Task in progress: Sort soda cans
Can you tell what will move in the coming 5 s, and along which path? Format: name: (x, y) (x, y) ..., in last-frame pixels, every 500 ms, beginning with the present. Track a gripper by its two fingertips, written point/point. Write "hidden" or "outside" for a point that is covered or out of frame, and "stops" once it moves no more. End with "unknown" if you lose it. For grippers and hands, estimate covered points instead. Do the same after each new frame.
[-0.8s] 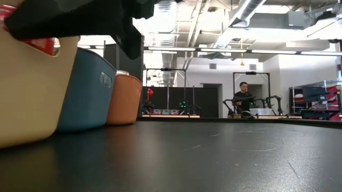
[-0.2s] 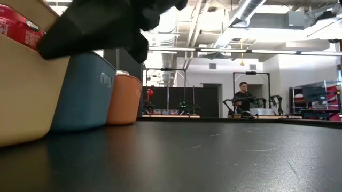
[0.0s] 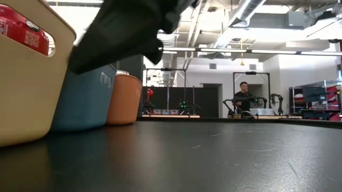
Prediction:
black robot gripper: (72, 68)/(70, 63) outside outside outside outside (276, 22)/(277, 24) (277, 26)/(278, 28) (278, 32)/(280, 33) (280, 44)/(282, 45) (283, 66)/(285, 66) (286, 78)/(288, 78)

